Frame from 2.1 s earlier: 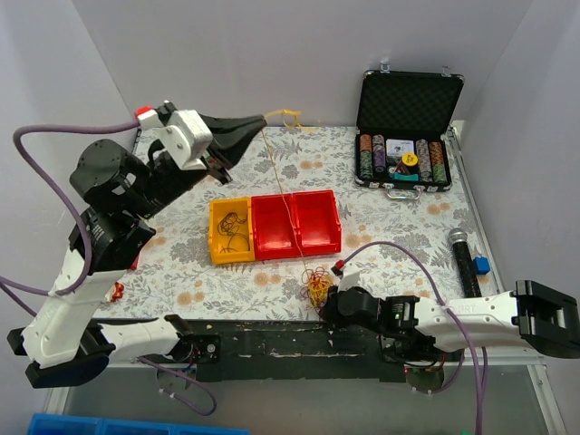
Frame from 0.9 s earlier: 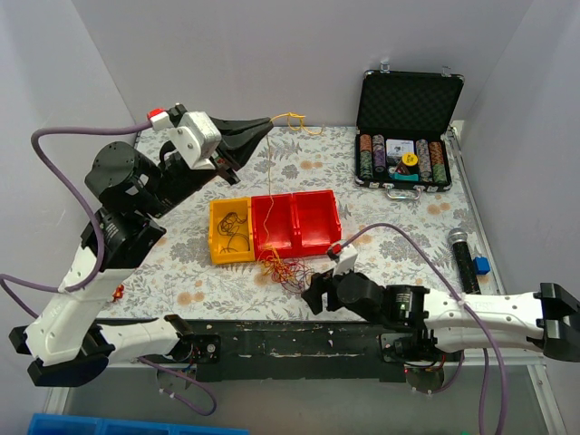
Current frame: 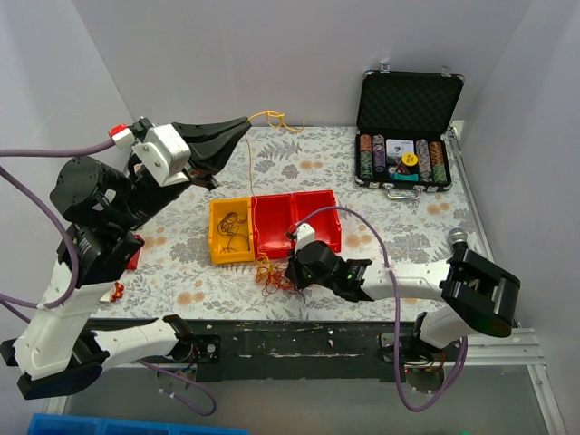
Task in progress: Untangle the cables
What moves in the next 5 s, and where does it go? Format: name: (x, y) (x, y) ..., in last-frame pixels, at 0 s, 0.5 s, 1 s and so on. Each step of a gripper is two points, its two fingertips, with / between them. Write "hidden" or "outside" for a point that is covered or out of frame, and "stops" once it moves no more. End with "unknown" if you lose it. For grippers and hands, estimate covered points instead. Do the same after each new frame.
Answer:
long yellow cable: (261, 199) (262, 186) (249, 167) (253, 205) (268, 290) (258, 314) (251, 322) (251, 322) (251, 322) (251, 322) (257, 317)
coiled yellow cable: (266, 271) (293, 284) (295, 284) (289, 285) (292, 297) (292, 297) (292, 297) (292, 297) (292, 297) hidden hidden
red and yellow cable tangle: (276, 276) (299, 287) (303, 287) (303, 292) (313, 306) stops
thin red cable: (282, 280) (306, 294) (313, 296) (316, 296) (329, 301) stops
thin black cable: (285, 283) (303, 285) (306, 278) (311, 283) (321, 287) stops
robot's left gripper: (250, 118)/(252, 121) (224, 78)/(226, 81) outside (223, 82)/(225, 84) (272, 236)/(272, 238) (261, 277)/(262, 283) (275, 281)/(279, 304) (273, 294)/(276, 316) (280, 292)/(281, 317) (278, 300)/(278, 318) (275, 306)/(275, 308)
robot's right gripper: (286, 272)/(286, 272) (311, 297)/(311, 297) (322, 309)/(322, 309) (343, 302)/(343, 302) (350, 292)/(350, 292) stops

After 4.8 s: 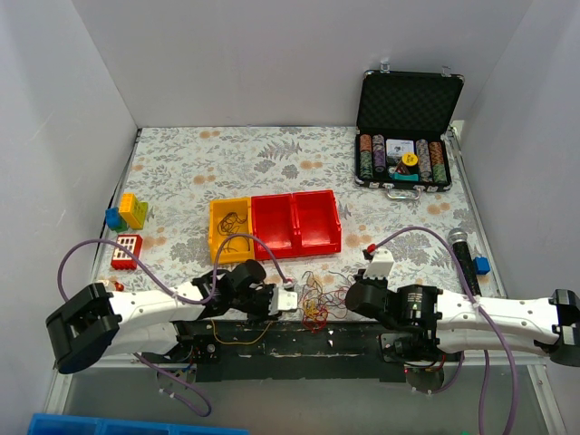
long yellow cable: (251, 322) (270, 308) (270, 298) (265, 293) (257, 295) stops
coiled yellow cable: hidden hidden (295, 288) (299, 260) (298, 261) (296, 254) (300, 236) (292, 227) (280, 231) hidden hidden
red and yellow cable tangle: (314, 306) (313, 306) (314, 302) (306, 287) (291, 290) stops
thin red cable: (330, 301) (330, 301) (328, 300) (317, 291) (302, 295) stops
thin black cable: (322, 287) (322, 287) (322, 285) (319, 283) (304, 287) (299, 288) (303, 284) stops
robot's left gripper: (277, 313)/(277, 317) (268, 297)/(269, 299) (271, 277)/(271, 279) (277, 257)/(277, 259) (278, 260)/(278, 262) (279, 249)/(279, 251) (282, 241)/(283, 243) (266, 223)/(267, 224) (260, 213)/(281, 234) (272, 238)/(276, 269) (272, 251)/(271, 271)
robot's right gripper: (351, 292)/(351, 292) (352, 292)/(352, 292) (358, 296)/(358, 296) (351, 286)/(354, 286) (298, 277)/(311, 269) (273, 276)/(287, 265) (305, 272)/(319, 262) (321, 278)/(337, 270) (322, 280)/(340, 272) (316, 285)/(334, 277) (309, 291)/(326, 282)

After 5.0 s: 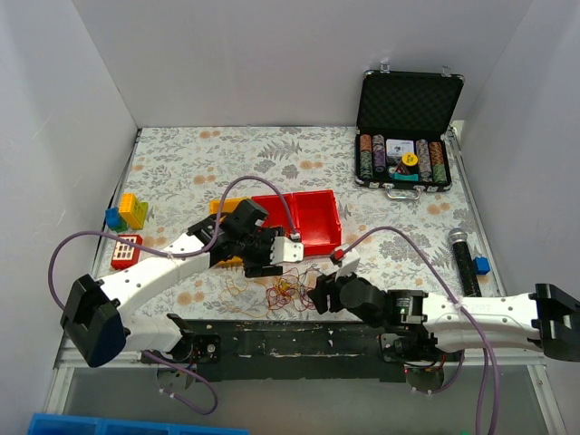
long yellow cable: (253, 295) (253, 295) (254, 292) (260, 273) (263, 230) (225, 158) (191, 136) (181, 155) (244, 191) (282, 199) (275, 196)
red and yellow cable tangle: (287, 291) (285, 292) (288, 282) (296, 253) (291, 222) (256, 183) (233, 196) (247, 293) (250, 343) stops
thin red cable: (302, 296) (297, 296) (296, 291) (304, 277) (311, 260) (294, 229) (288, 232) (296, 282) (298, 304) stops
thin black cable: (304, 281) (302, 283) (299, 281) (301, 267) (301, 238) (273, 192) (260, 192) (284, 265) (295, 298) stops
robot's left gripper: (272, 251)/(271, 273) (271, 252)/(267, 276) (270, 255)/(270, 256) (278, 228)/(279, 230) (270, 170)/(271, 172) (212, 79)/(215, 81) outside outside (246, 117)/(248, 119) (279, 138)/(280, 139) (273, 96)/(275, 98)
robot's right gripper: (308, 292)/(326, 282) (303, 299)/(320, 289) (300, 302)/(314, 293) (308, 299)/(308, 299) (327, 303)/(327, 303) (330, 305)/(330, 305) (332, 305)/(332, 305) (334, 306)/(334, 306) (341, 286)/(341, 286) (349, 286)/(349, 286) (347, 288)/(347, 288)

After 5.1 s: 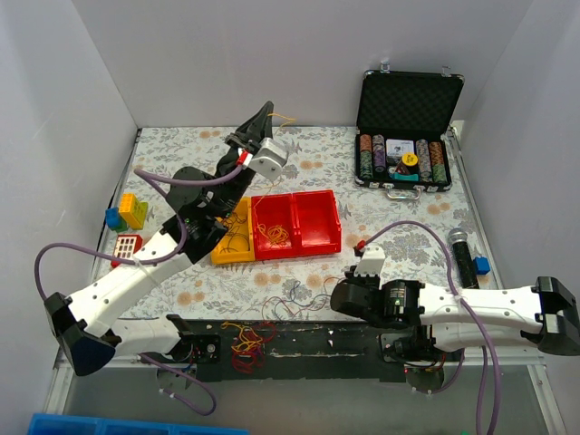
long yellow cable: (271, 195) (279, 207) (278, 222) (277, 231) (276, 231) (273, 230) (273, 226) stops
thin red cable: (299, 304) (299, 304) (299, 304) (299, 304) (299, 304) (299, 304) (301, 303) (308, 299) (296, 312) (290, 312) (285, 312)
thin black cable: (295, 299) (295, 299) (295, 299) (295, 299) (295, 299) (295, 299) (296, 299) (301, 298) (297, 303) (290, 305) (286, 306)
robot's left gripper: (271, 102)/(273, 103) (268, 127)/(270, 128) (274, 165)/(275, 167) (270, 197)/(270, 198) (278, 213)/(278, 215) (277, 192)/(296, 219) (290, 233)/(297, 265) (290, 287)/(288, 318) (278, 277)/(281, 301) (261, 262)/(270, 285) (261, 258)/(271, 281)
robot's right gripper: (347, 289)/(347, 289) (349, 291)/(349, 291) (350, 293)/(350, 293) (351, 294)/(351, 294) (352, 294)/(352, 294) (350, 294)/(350, 294) (344, 283)/(344, 283) (346, 282)/(348, 282) (321, 293)/(338, 287) (292, 329)/(302, 314) (294, 333)/(302, 321)

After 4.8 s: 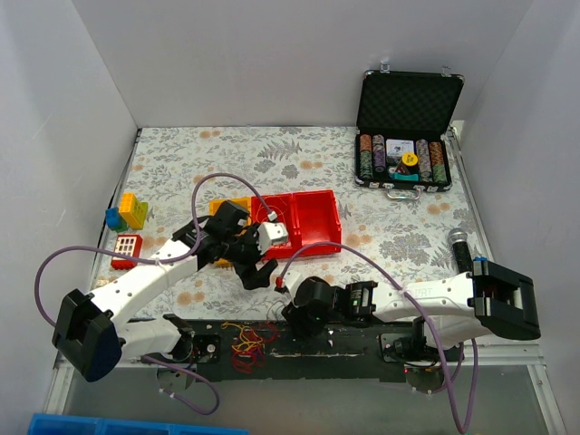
red and yellow cable tangle: (248, 345) (248, 345) (248, 345) (248, 345) (248, 345) (248, 345) (248, 345) (258, 335) (263, 328) stops
thin red cable: (285, 312) (285, 312) (284, 311) (283, 309) (283, 309) (283, 310) (283, 310) (307, 276) (325, 267) (318, 164) (329, 180)
thin black cable: (286, 306) (286, 306) (285, 306) (285, 306) (285, 306) (285, 306) (285, 306) (290, 282) (297, 279) stops
robot's left gripper: (260, 261)/(269, 285) (263, 253)/(273, 277) (259, 257)/(267, 284) (252, 260)/(260, 288) (252, 260)/(260, 289) (250, 262)/(258, 291) (250, 261)/(257, 291) (250, 263)/(257, 292) (269, 249)/(278, 278) (276, 283)/(281, 311) (275, 273)/(278, 304)
robot's right gripper: (293, 333)/(301, 320) (301, 331)/(310, 318) (299, 328)/(308, 315) (291, 325)/(297, 317) (287, 325)/(295, 309) (296, 330)/(301, 317) (298, 321)/(298, 321) (307, 227)/(307, 227) (308, 207)/(308, 207) (326, 156)/(326, 156) (327, 149)/(327, 149)

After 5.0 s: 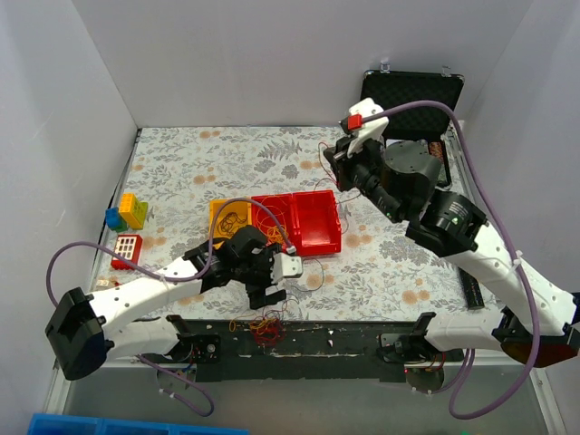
thin red cable: (330, 181) (326, 201) (320, 202) (320, 208) (323, 217) (318, 222) (318, 231) (317, 235) stops
robot's left gripper: (274, 273)/(277, 303) (269, 251)/(271, 288) (266, 235)/(270, 272) (264, 233)/(270, 270) (264, 232)/(269, 269) (263, 231)/(269, 268) (262, 232)/(268, 269) (263, 233)/(268, 270) (262, 233)/(267, 270) (261, 235)/(267, 273) (260, 239)/(266, 276)
robot's right gripper: (326, 149)/(326, 149) (322, 173)/(322, 173) (315, 169)/(315, 169) (319, 164)/(319, 164) (312, 184)/(312, 184) (299, 184)/(299, 184) (308, 195)/(308, 195) (313, 211)/(313, 211) (306, 213)/(306, 213) (306, 216)/(312, 214) (304, 202)/(318, 199)

